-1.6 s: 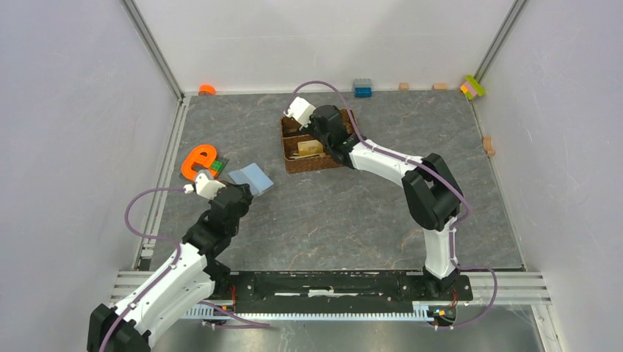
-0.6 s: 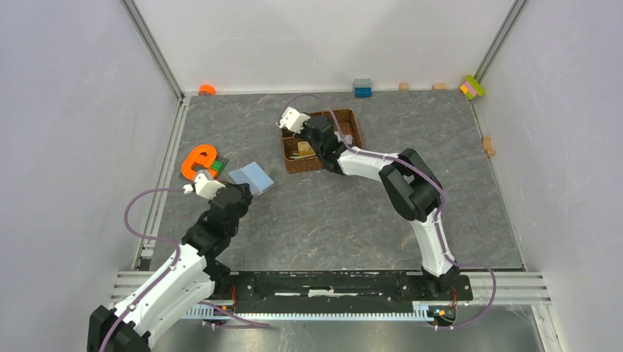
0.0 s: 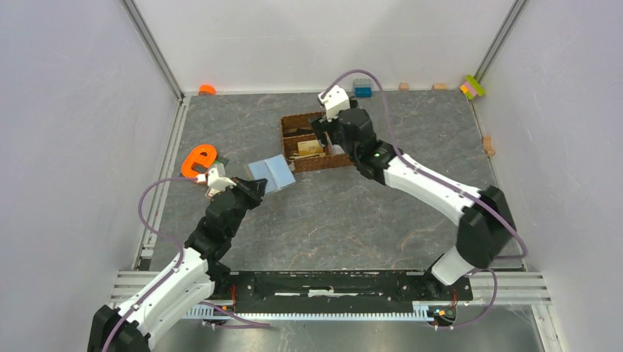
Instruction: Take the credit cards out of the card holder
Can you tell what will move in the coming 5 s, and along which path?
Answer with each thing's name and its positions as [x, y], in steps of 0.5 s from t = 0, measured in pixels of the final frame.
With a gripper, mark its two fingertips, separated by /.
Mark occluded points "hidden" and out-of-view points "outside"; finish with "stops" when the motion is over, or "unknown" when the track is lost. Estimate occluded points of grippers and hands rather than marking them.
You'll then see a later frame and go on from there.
light blue card holder: [272, 174] [304, 184] [330, 193] [329, 201] stops
robot's left gripper: [264, 179]/[264, 179] [299, 192]/[299, 192] [323, 193]/[323, 193] stops
robot's right gripper: [320, 126]/[343, 113] [345, 182]/[370, 173] [336, 195]/[356, 184] [337, 201]/[350, 195] [335, 202]/[343, 197] [334, 196]/[342, 192] [333, 194]/[340, 190] [334, 199]/[340, 197] [331, 200]/[342, 195] [323, 206]/[338, 197] [326, 206]/[333, 202]

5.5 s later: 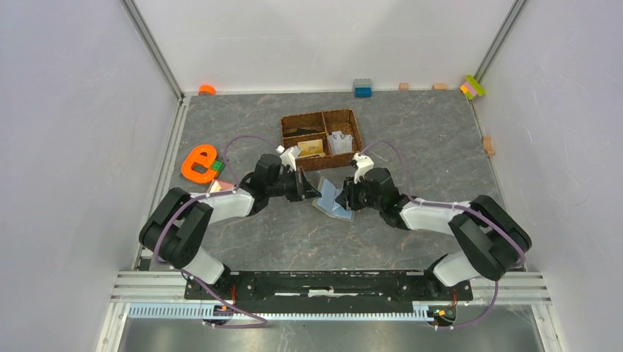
robot's right gripper: [337, 198]/[344, 196] [329, 201]/[346, 191] [327, 201]/[343, 191] [323, 208]/[338, 198] [328, 203]/[342, 197] [326, 204]/[343, 193] [321, 206]/[336, 196] [327, 201]/[344, 192] [336, 196]/[354, 188] [332, 200]/[342, 194] [326, 205]/[332, 201]

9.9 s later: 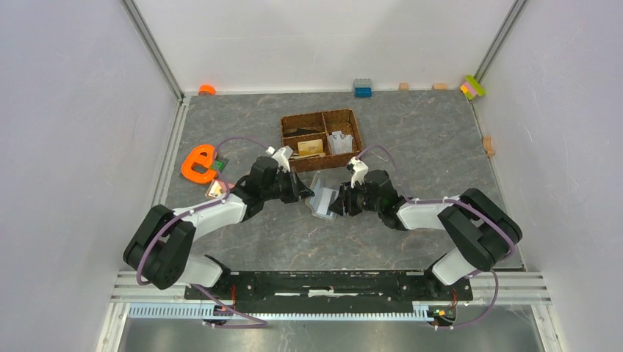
white credit card: [326, 202] [322, 204] [323, 204] [327, 204] [330, 201] [334, 197] stops
robot's left gripper: [313, 194]/[313, 194] [309, 197]/[313, 196] [306, 202]/[314, 200] [313, 200]/[313, 200] [323, 199]/[323, 199] [328, 196]/[328, 196] [329, 194]/[329, 194] [322, 192]/[323, 192] [321, 191]/[321, 191] [324, 191]/[324, 191] [326, 194]/[326, 194]
robot's right gripper: [329, 207]/[336, 204] [328, 209]/[333, 206] [327, 209]/[332, 206] [333, 197]/[340, 194] [326, 201]/[332, 197] [328, 201]/[332, 198] [331, 197]/[331, 197] [330, 197]/[330, 197] [330, 198]/[331, 197] [334, 197]/[334, 194] [335, 196]/[335, 196]

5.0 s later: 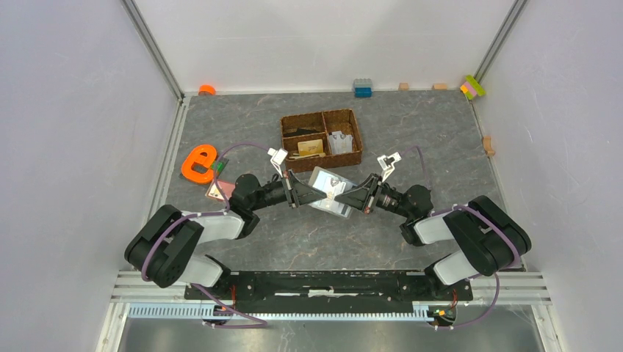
light blue card holder: [331, 193] [319, 186] [314, 184] [298, 183] [292, 182] [289, 182] [290, 182] [297, 183] [304, 183] [312, 184] [323, 191]
white credit card: [336, 193] [332, 193] [334, 192] [341, 176] [341, 158] [338, 140] stops
robot's left gripper: [326, 195]/[326, 195] [313, 188]/[313, 188] [303, 185]/[303, 185] [291, 184]/[291, 184] [283, 182]/[283, 182] [282, 183]/[282, 183] [282, 184]/[282, 184] [287, 184]/[287, 184] [295, 185]/[295, 185] [302, 187]/[302, 187] [312, 193]/[312, 193]
robot's right gripper: [335, 196]/[335, 196] [337, 195]/[337, 195] [339, 194]/[339, 194] [346, 180]/[346, 180] [343, 146]/[343, 146] [341, 131]/[341, 131] [341, 132]/[346, 131] [343, 175]/[362, 170] [348, 191]/[361, 182] [340, 201]/[347, 185] [336, 204]/[342, 190]

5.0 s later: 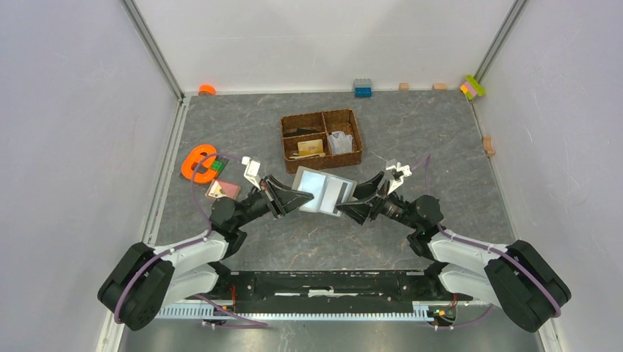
robot's left gripper: [312, 193]/[312, 193] [299, 180]/[304, 182] [278, 183]/[290, 181] [311, 193]/[316, 194] [316, 193]/[321, 194] [316, 193]/[321, 194] [322, 195]/[323, 195] [325, 195]/[325, 195] [322, 193]/[322, 193] [325, 195]/[326, 196] [327, 195]/[327, 195]
robot's right gripper: [336, 204]/[342, 190] [337, 195]/[337, 194] [337, 192]/[338, 191] [336, 201]/[337, 201] stops

